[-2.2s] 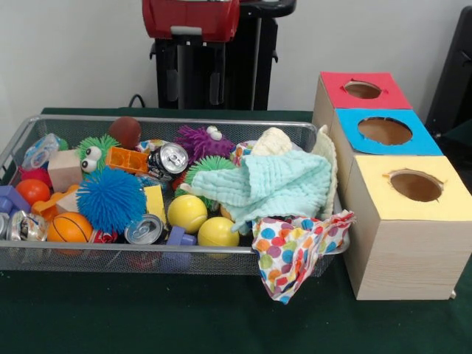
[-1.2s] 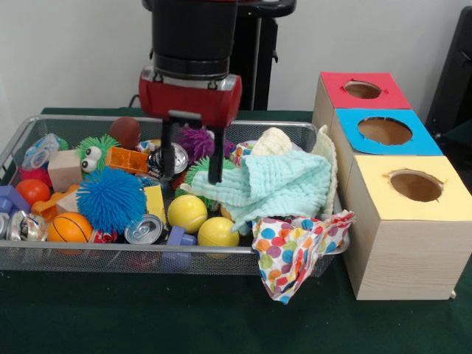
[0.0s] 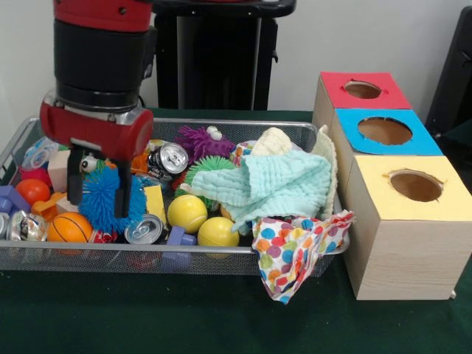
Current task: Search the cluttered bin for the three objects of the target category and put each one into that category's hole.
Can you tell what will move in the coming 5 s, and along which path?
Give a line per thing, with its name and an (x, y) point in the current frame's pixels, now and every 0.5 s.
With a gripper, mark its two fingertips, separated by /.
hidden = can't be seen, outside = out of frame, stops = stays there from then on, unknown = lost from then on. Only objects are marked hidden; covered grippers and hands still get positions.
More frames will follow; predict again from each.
blue spiky ball: (111, 200) (111, 200) (111, 200) (115, 199) (123, 195) (121, 189) (141, 168) (182, 175) (212, 202) (193, 217) (188, 221)
yellow block: (154, 204) (154, 204) (154, 204) (159, 205) (170, 206) stops
yellow tennis ball: (187, 214) (187, 214) (187, 214) (190, 214) (198, 215) (200, 215) (200, 215) (200, 216) (199, 217) hidden (201, 217)
yellow tennis ball: (218, 237) (218, 237) (218, 237) (218, 237) (220, 239) (221, 240) (221, 240) (222, 241) (222, 244) stops
gripper: (107, 214)/(73, 205) (85, 217)/(56, 207) (94, 211)/(67, 202) (127, 205)/(102, 199) (131, 204)/(105, 199) (107, 196)/(107, 196) (125, 173)/(125, 173) (184, 162)/(184, 162) (219, 196)/(191, 192) (218, 183)/(189, 178) (207, 161)/(178, 155)

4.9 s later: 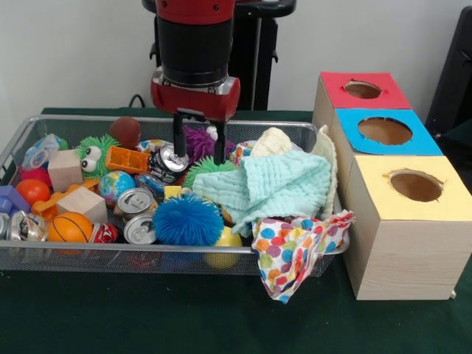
gripper: (209, 163)/(180, 158) (180, 157)/(151, 151) (107, 160)/(80, 151) (58, 154)/(32, 144) (34, 151)/(10, 140) (26, 149)/(2, 139) (34, 144)/(11, 134) (41, 145)/(17, 135) (66, 147)/(43, 138) (101, 139)/(79, 132) (116, 146)/(94, 140)

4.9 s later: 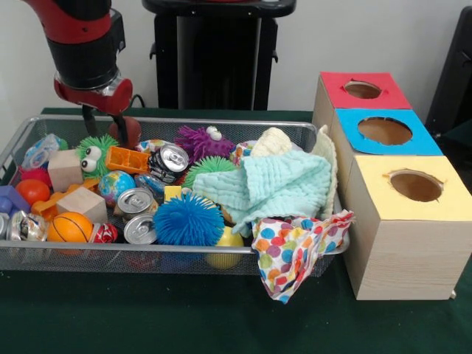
green spiky ball with eyes: (98, 156) (98, 156) (98, 156) (98, 156) (97, 158) (96, 160) (94, 159) (96, 162) (100, 166) (108, 168) (129, 172)
orange building block: (128, 160) (128, 160) (128, 160) (128, 160) (128, 160) (128, 162) (127, 162) (128, 164) (132, 168) (141, 171) (160, 178)
brown toy football: (125, 133) (125, 133) (125, 133) (125, 133) (123, 138) (119, 139) (117, 135) (123, 140) (115, 146) (108, 148) (101, 162)
crushed black can: (167, 163) (167, 163) (167, 163) (167, 163) (167, 163) (167, 163) (167, 163) (168, 164) (170, 164) (173, 164) (182, 163)
yellow block: (173, 206) (173, 206) (173, 206) (173, 206) (173, 206) (173, 206) (173, 206) (173, 206) (174, 206) (177, 206) (184, 207)
gripper: (114, 144)/(91, 137) (117, 152)/(94, 145) (113, 140)/(89, 134) (113, 138)/(90, 133) (127, 160)/(104, 156) (120, 160)/(97, 156) (91, 149)/(91, 149) (104, 158)/(104, 158) (111, 171)/(111, 171) (115, 166)/(115, 166) (141, 175)/(141, 175)

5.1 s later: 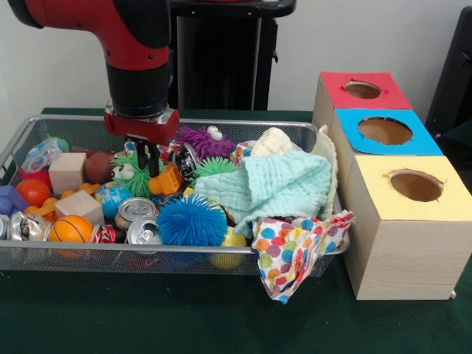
blue spiky ball: (192, 223) (194, 224) (195, 225) (196, 229) (196, 232) stops
green spiky ball with eyes: (135, 173) (138, 175) (140, 176) (149, 179) (157, 181) (166, 186) (179, 195) (174, 194) (162, 192) (156, 193) (164, 197)
orange building block: (165, 180) (175, 181) (180, 180) (193, 182) (204, 184) (205, 182) (196, 178) (193, 176) (186, 173) (179, 178) (181, 178)
crushed black can: (184, 162) (189, 162) (191, 161) (193, 159) (187, 158) (183, 158) (181, 159) (176, 160) (164, 164) (157, 166) (155, 167)
yellow tennis ball: (227, 247) (231, 247) (232, 247) (237, 247) stops
gripper: (147, 177)/(147, 177) (153, 178)/(153, 178) (158, 180)/(158, 180) (175, 183)/(175, 183) (194, 185)/(194, 185) (203, 185)/(203, 185) (202, 182)/(202, 182) (180, 173)/(180, 173) (153, 166)/(153, 166) (146, 163)/(128, 158) (105, 132)/(84, 125)

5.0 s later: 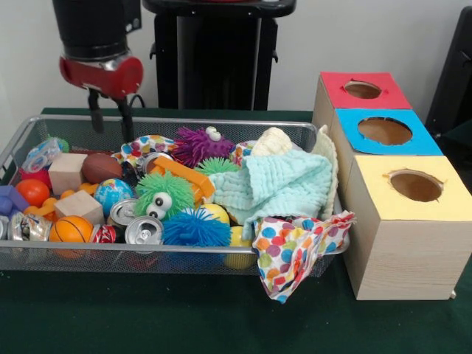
gripper: (115, 138)/(93, 131) (51, 124)/(32, 116) (54, 143)/(36, 135) (60, 159)/(42, 150) (58, 164)/(38, 156) (60, 165)/(40, 157) (47, 141)/(25, 132) (57, 132)/(33, 123) (101, 154)/(77, 146) (143, 178)/(119, 172) (172, 197)/(147, 192)

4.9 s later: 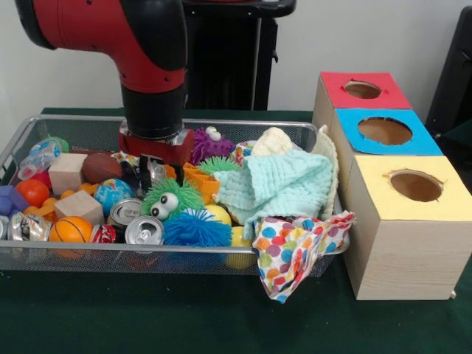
orange building block: (190, 181) (191, 181) (192, 180) (190, 179) (190, 179) (190, 179) (188, 168) (182, 172) (185, 168) (190, 161) (197, 153)
crushed black can: (154, 170) (155, 167) (153, 166) (153, 166) (154, 166) (154, 166) (155, 165) (155, 163) (153, 160) (151, 163) (150, 171)
gripper: (168, 197)/(144, 192) (174, 193)/(149, 187) (187, 189)/(163, 183) (204, 172)/(179, 165) (223, 162)/(196, 155) (231, 165)/(204, 159) (226, 186)/(200, 179) (218, 196)/(194, 188) (219, 191)/(196, 183) (232, 177)/(211, 169) (224, 170)/(224, 170)

